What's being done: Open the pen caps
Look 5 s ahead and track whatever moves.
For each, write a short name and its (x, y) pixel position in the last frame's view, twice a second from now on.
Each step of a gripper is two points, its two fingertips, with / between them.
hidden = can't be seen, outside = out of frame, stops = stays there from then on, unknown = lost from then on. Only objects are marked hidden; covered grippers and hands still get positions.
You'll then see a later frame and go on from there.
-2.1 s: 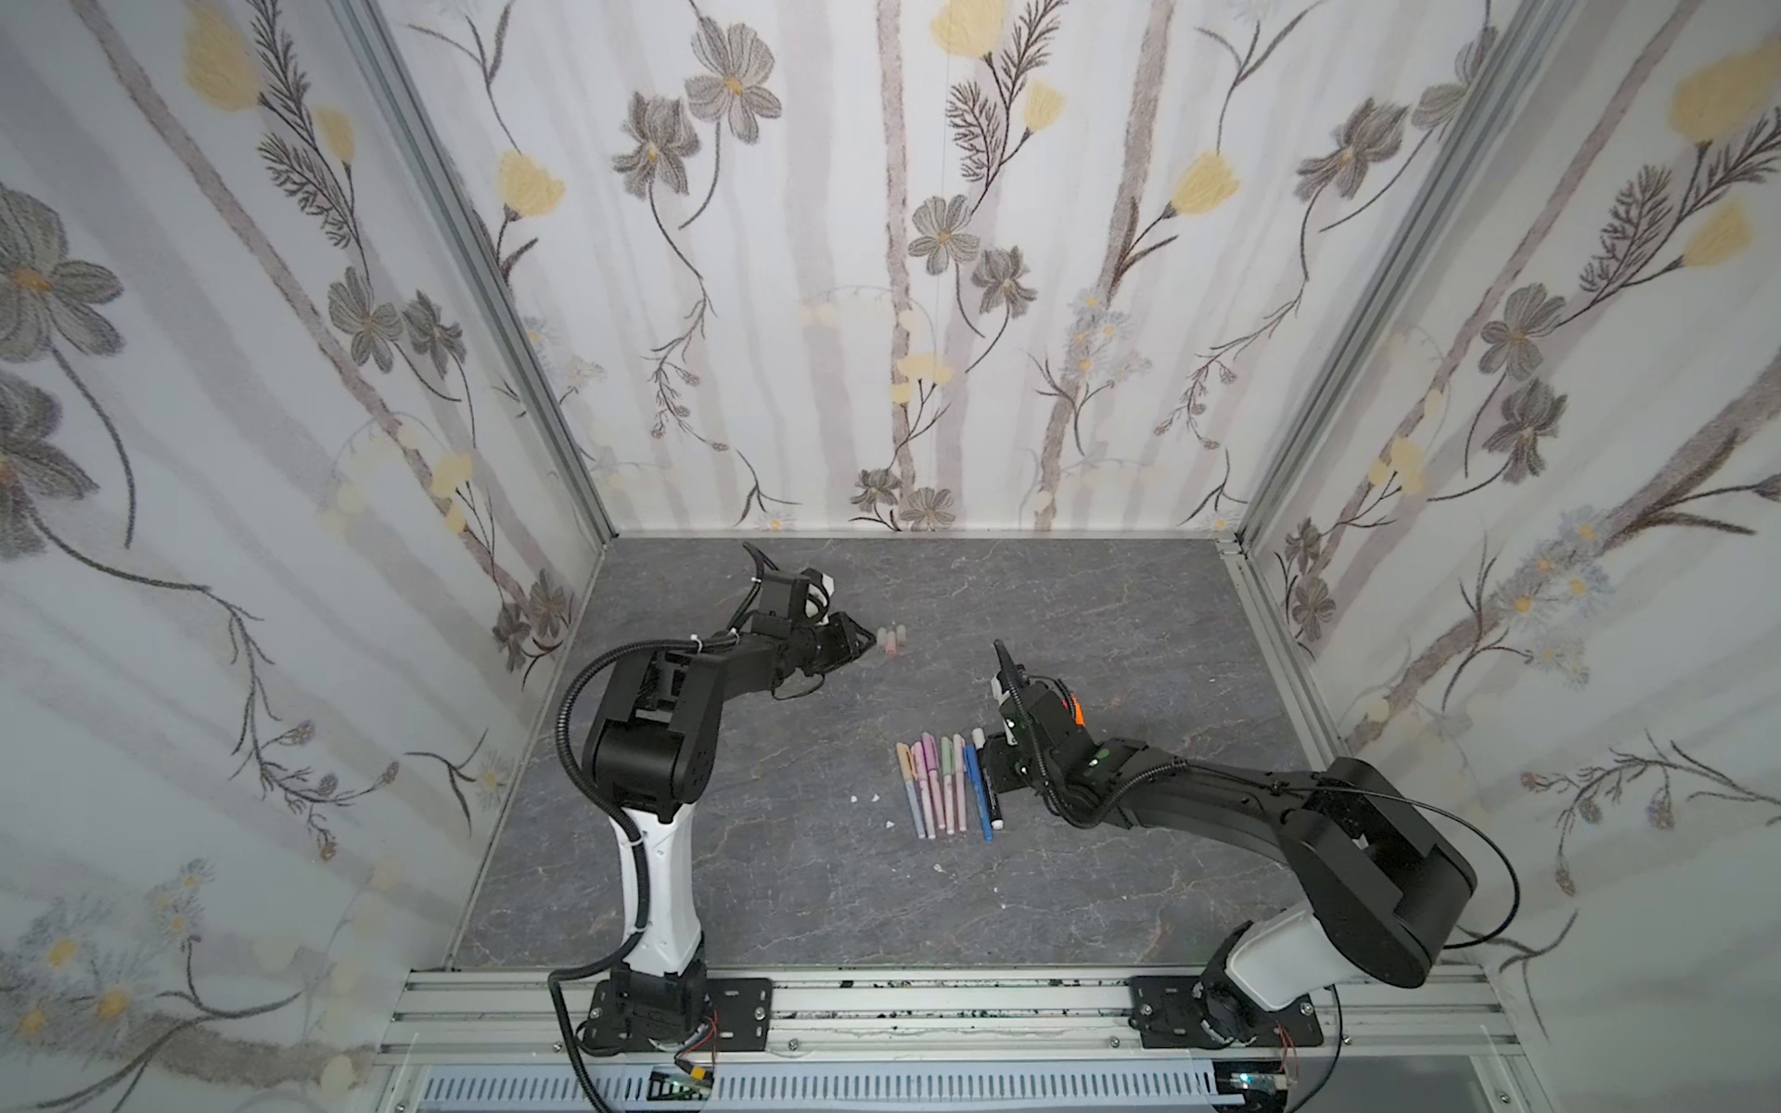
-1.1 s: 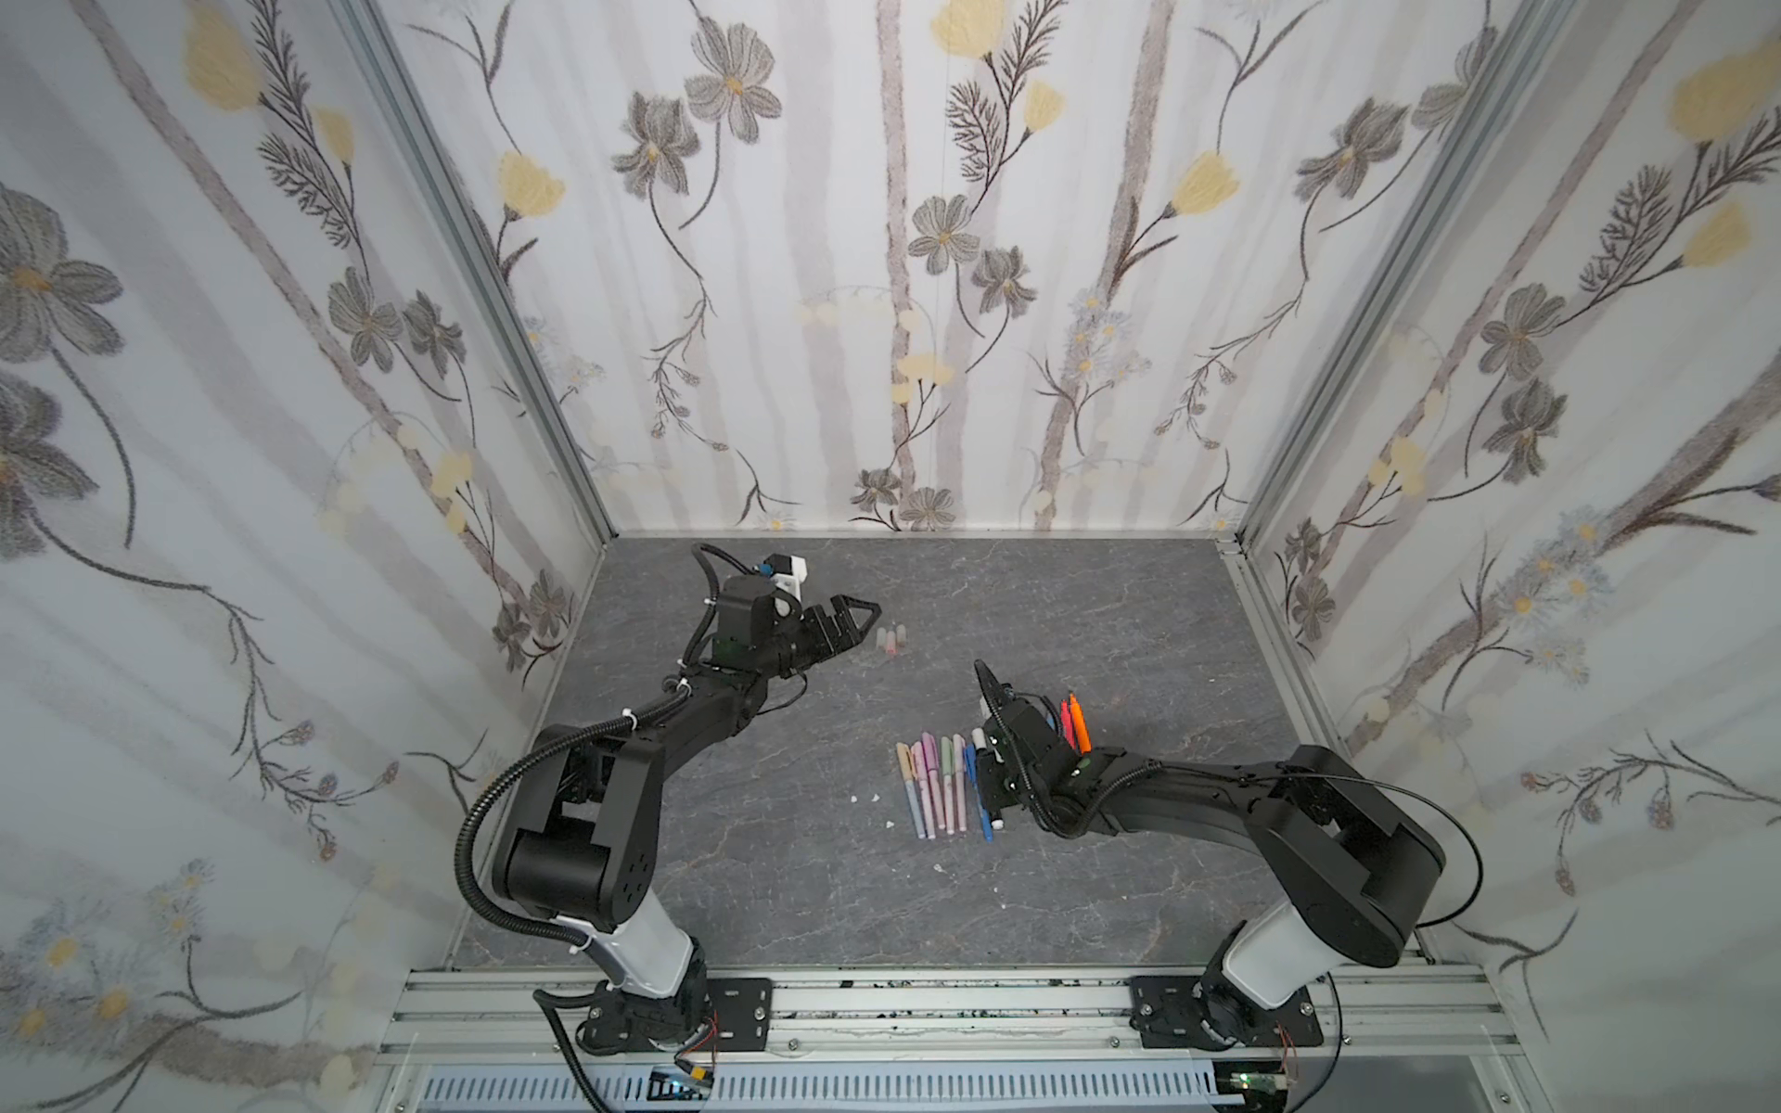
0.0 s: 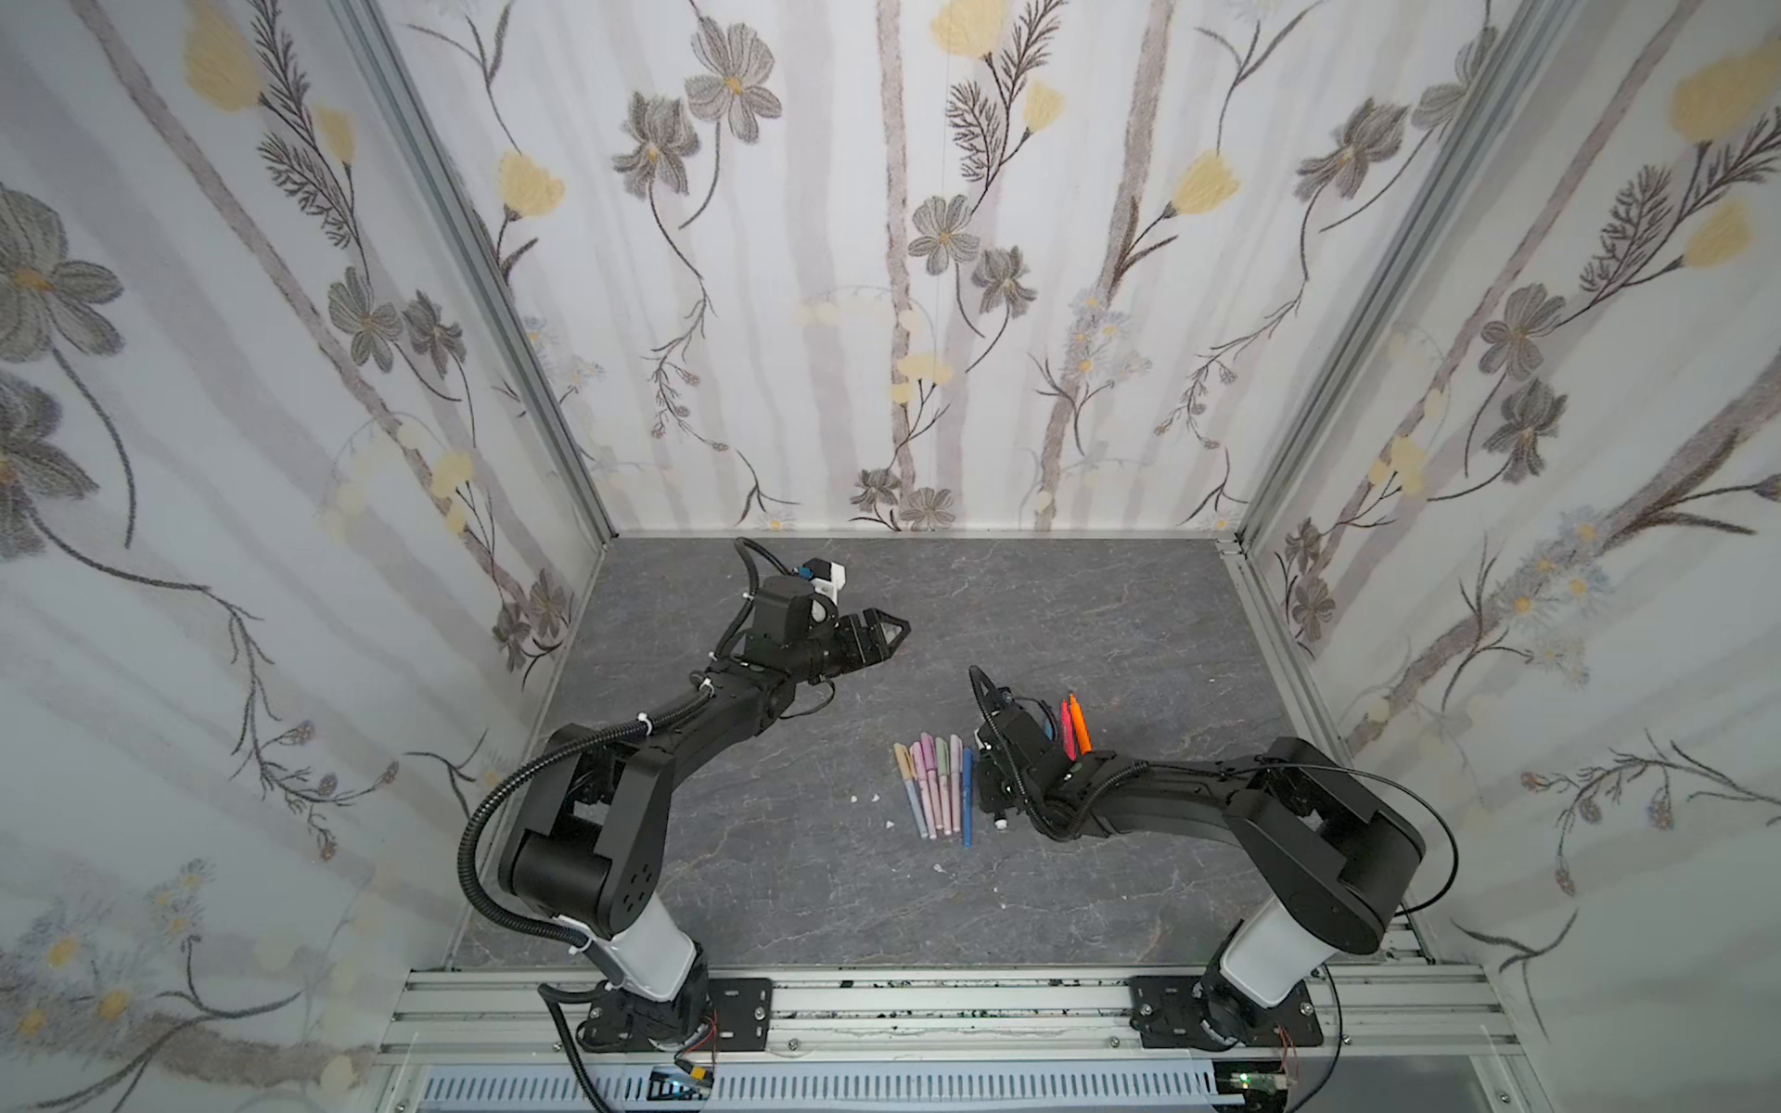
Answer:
black pen: (991, 782) (1007, 787) (1023, 738) (1012, 733) (1007, 732) (1007, 729) (1007, 729) (1008, 735) stops
white pen cap: (980, 740) (991, 743) (1012, 690) (1001, 690) (996, 687) (996, 685) (995, 681) (984, 659) (959, 611) (871, 618) (836, 636)
left gripper: (910, 623)/(890, 654) (924, 640)/(902, 668) (975, 667)/(948, 691) (1004, 672)/(981, 692) (1007, 671)/(991, 690) (1007, 668)/(995, 683) (1009, 664)/(998, 678) (996, 643)/(986, 656) (968, 594)/(960, 606) (879, 604)/(871, 615) (842, 622)/(836, 633)
right gripper: (982, 782)/(993, 779) (996, 779)/(1007, 776) (1014, 724)/(1025, 721) (1004, 719)/(1015, 716) (999, 715)/(1010, 712) (997, 713)/(1008, 710) (992, 713)/(1006, 711) (992, 723)/(1006, 720) (996, 742)/(1009, 739) stops

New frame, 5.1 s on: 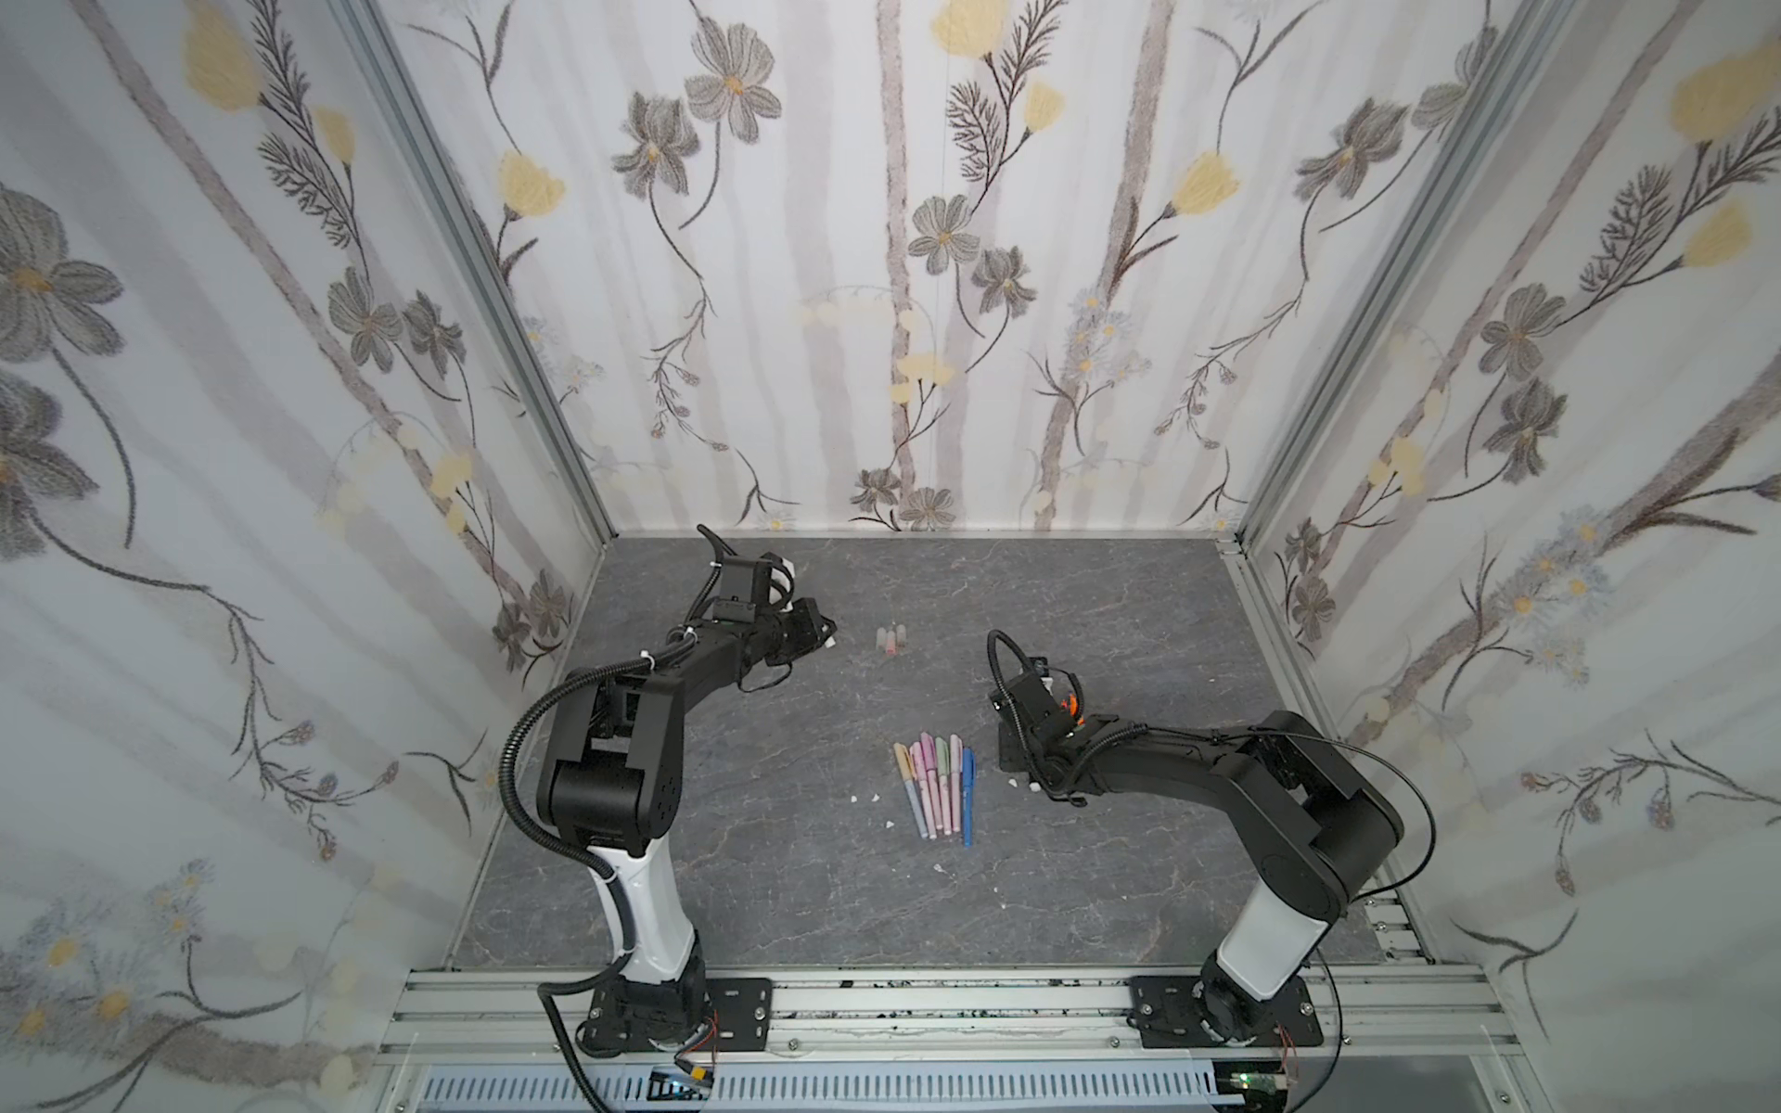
white pen cap: (829, 640) (836, 638) (843, 636) (851, 635) (862, 639) stops
left gripper: (835, 626)/(829, 637) (843, 623)/(836, 634) (851, 620)/(843, 631) (859, 619)/(851, 630) (871, 624)/(862, 636) (878, 628)/(869, 641) (869, 623)/(858, 644) (861, 619)/(847, 648) (855, 614)/(838, 649) stops
right gripper: (1007, 740)/(1021, 737) (1008, 730)/(1026, 726) (1009, 720)/(1031, 716) (1010, 714)/(1035, 708) (1008, 721)/(1034, 715) (1004, 731)/(1029, 726) (986, 755)/(1010, 751) (969, 779)/(992, 776) (956, 800)/(977, 797) stops

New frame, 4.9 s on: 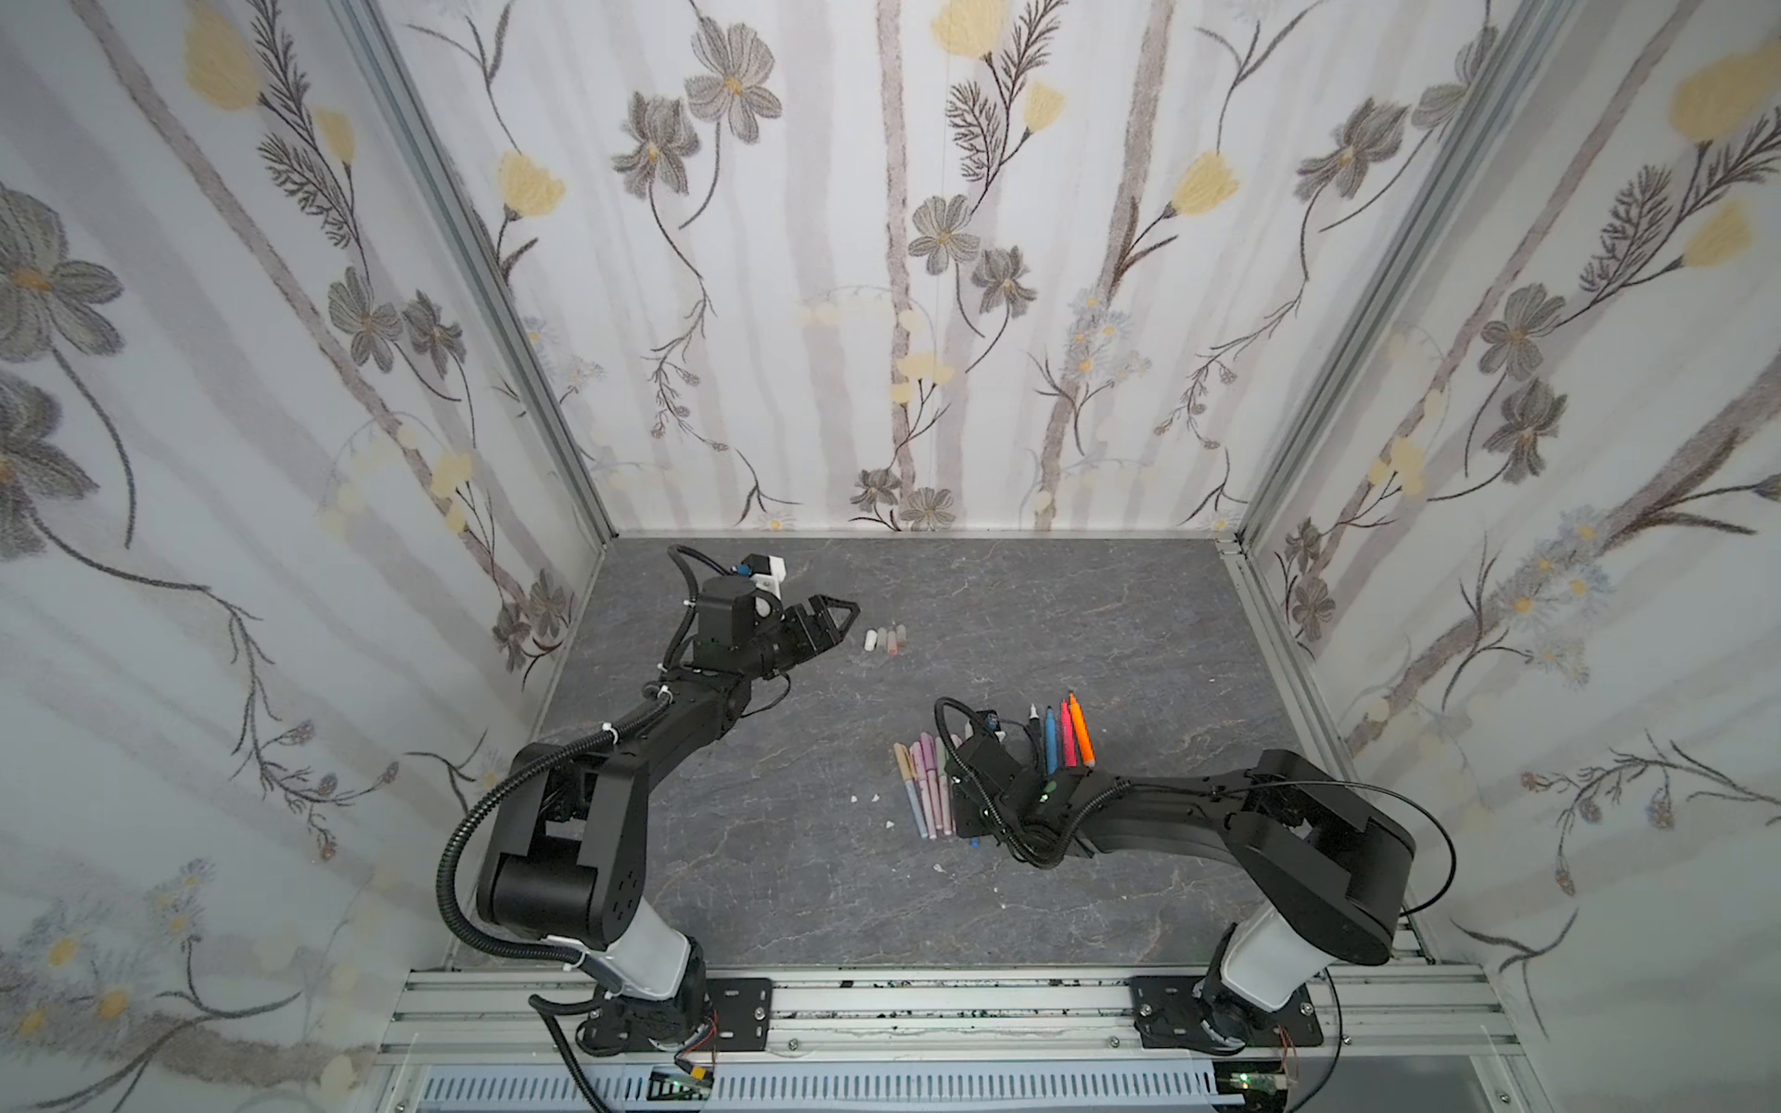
blue pen: (968, 799) (988, 807) (1013, 771) (1010, 741) (1005, 738) (1007, 739) (1006, 739) (1003, 738) (998, 734) (1005, 747) (1014, 758)
blue pen cap: hidden hidden (997, 728) (995, 697) (988, 696) (990, 698) (991, 696) (991, 689) (985, 674) (939, 636) (858, 615)
left gripper: (860, 604)/(840, 640) (863, 598)/(843, 634) (923, 634)/(896, 663) (981, 677)/(951, 700) (1008, 691)/(982, 710) (1011, 694)/(987, 710) (1011, 691)/(991, 705) (1006, 679)/(993, 692) (1001, 669)/(988, 681) (954, 633)/(942, 646) (871, 611)/(861, 623)
right gripper: (960, 801)/(971, 799) (980, 810)/(993, 807) (1004, 770)/(1017, 767) (1003, 740)/(1015, 737) (997, 735)/(1011, 732) (998, 737)/(1012, 734) (997, 737)/(1011, 735) (992, 737)/(1006, 735) (987, 734)/(1001, 731) (993, 746)/(1007, 743) (1003, 757)/(1017, 754)

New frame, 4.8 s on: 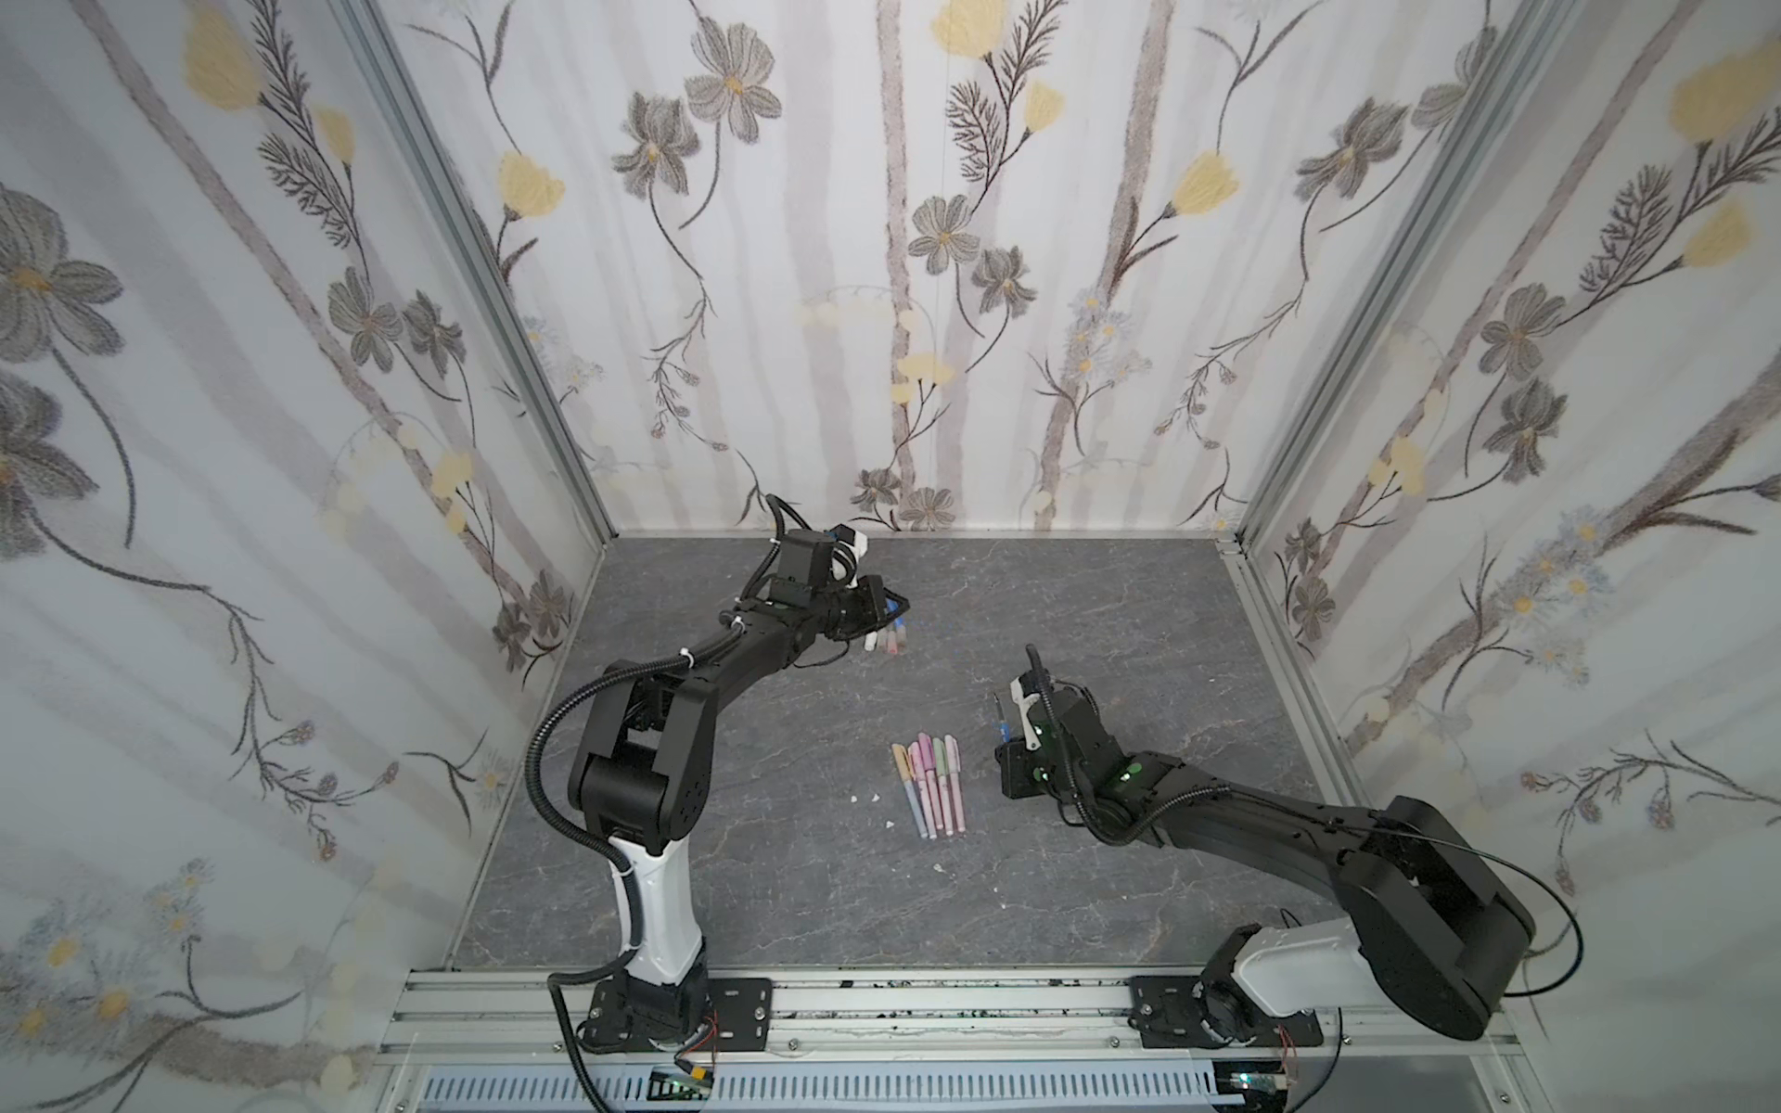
blue pen cap: (896, 604) (821, 629) (825, 644) (835, 648) (849, 646) stops
left gripper: (910, 601)/(899, 615) (832, 624)/(824, 634) (834, 637)/(828, 646) (843, 637)/(835, 648) (855, 633)/(847, 646) (865, 630)/(851, 647) (867, 607)/(850, 632) (851, 595)/(836, 627) stops
right gripper: (1002, 760)/(1016, 757) (1005, 755)/(1019, 752) (1007, 760)/(1021, 757) (1007, 761)/(1022, 758) (1005, 752)/(1023, 749) (1000, 750)/(1022, 747) (978, 766)/(1001, 764) (951, 789)/(973, 786) stops

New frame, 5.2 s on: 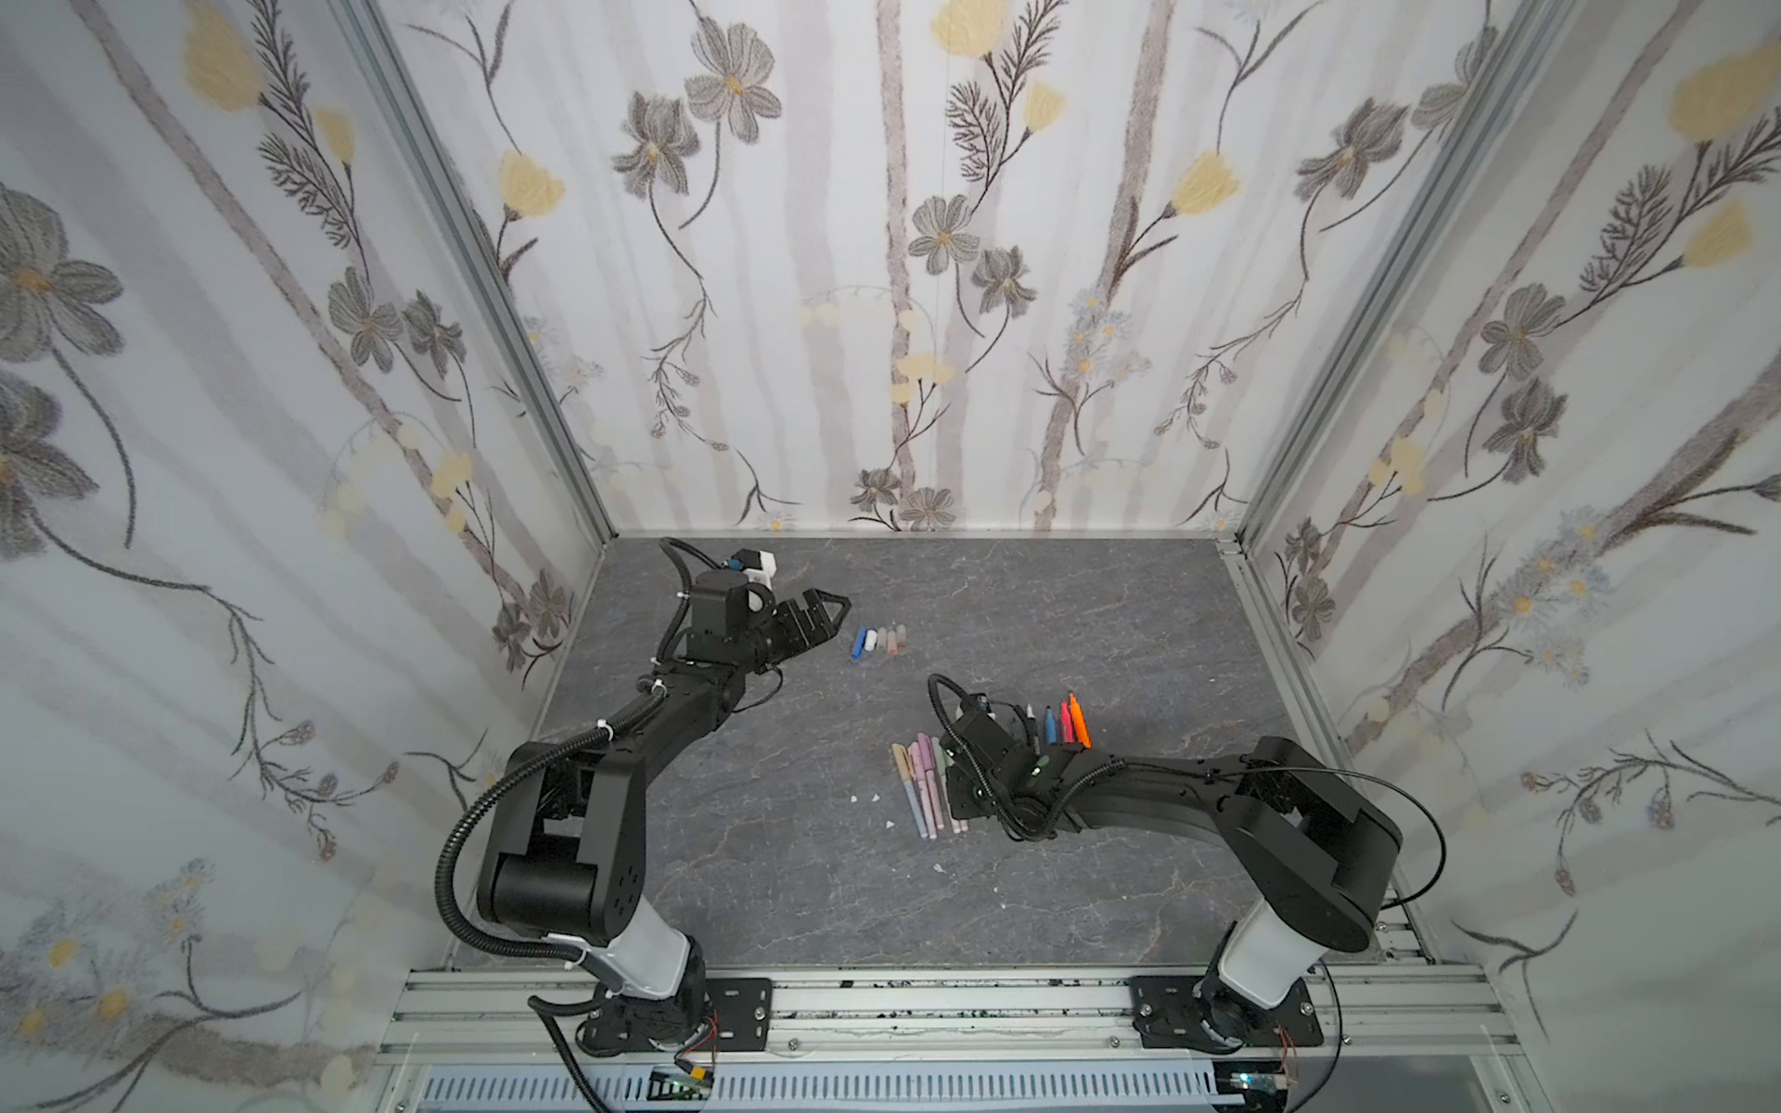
pale pink pen: (957, 785) (957, 785) (969, 778) (985, 770) (993, 732) (984, 729) (982, 729) (982, 729) (982, 726) (982, 719) (989, 754)
pale pink pen cap: hidden hidden hidden (971, 729) (977, 690) (967, 690) (966, 690) (968, 687) (971, 682) (971, 661) (920, 610)
left gripper: (851, 598)/(832, 634) (854, 598)/(832, 634) (874, 616)/(850, 651) (902, 641)/(875, 674) (963, 684)/(932, 710) (981, 682)/(953, 707) (982, 684)/(960, 704) (985, 679)/(968, 693) (988, 676)/(974, 687) (988, 658)/(974, 669) (934, 596)/(923, 609)
right gripper: (949, 787)/(966, 785) (949, 790)/(963, 787) (962, 783)/(974, 780) (979, 773)/(990, 770) (988, 735)/(999, 732) (979, 730)/(990, 727) (974, 729)/(988, 726) (974, 729)/(988, 726) (974, 723)/(988, 721) (974, 712)/(986, 709) (981, 754)/(994, 751)

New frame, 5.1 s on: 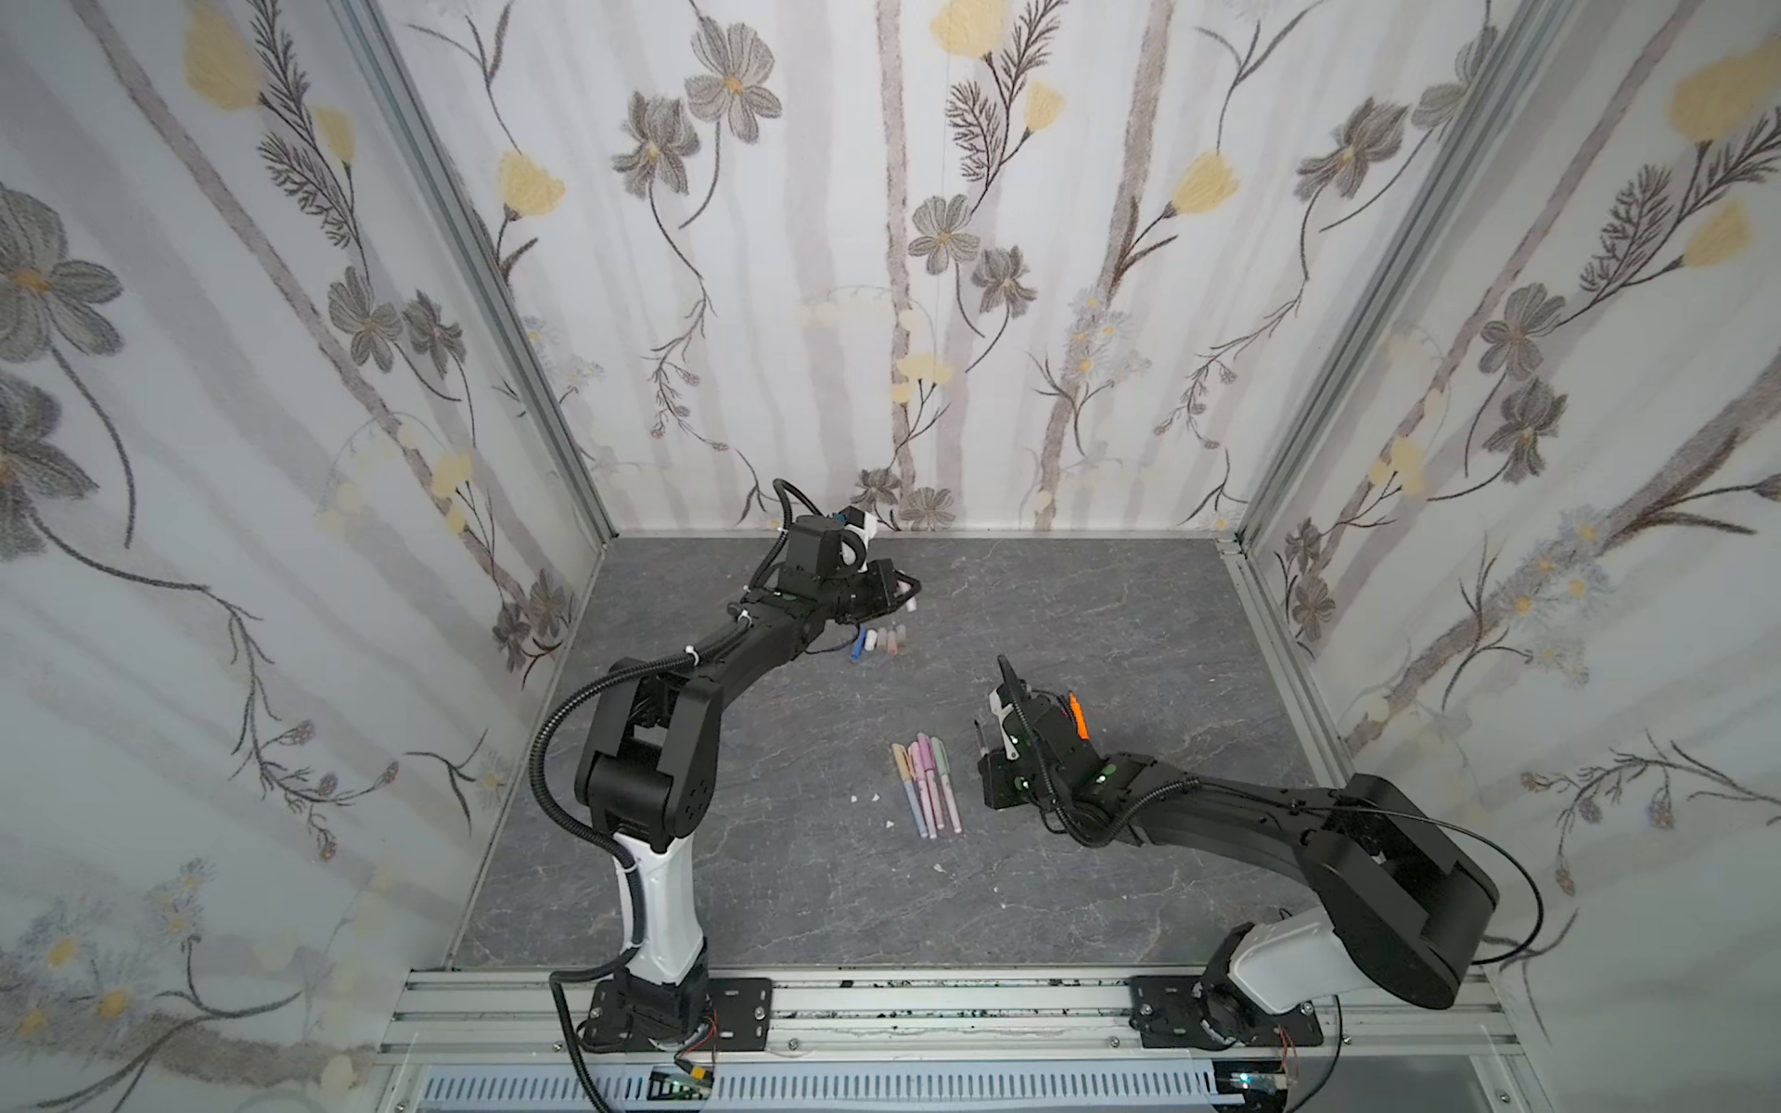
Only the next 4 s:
pale pink pen cap: (907, 598) (858, 619) (830, 635) (831, 642) stops
left gripper: (921, 582)/(910, 595) (869, 601)/(859, 615) (838, 616)/(830, 629) (840, 625)/(831, 637) (844, 632)/(835, 646) (848, 632)/(835, 648) (846, 619)/(831, 642) (843, 603)/(826, 634) (840, 587)/(821, 626)
right gripper: (982, 765)/(996, 762) (986, 760)/(1000, 757) (989, 753)/(1004, 750) (990, 744)/(1008, 741) (979, 748)/(1003, 745) (952, 767)/(974, 764) (943, 778)/(964, 775) (939, 787)/(958, 784) (935, 796)/(952, 793)

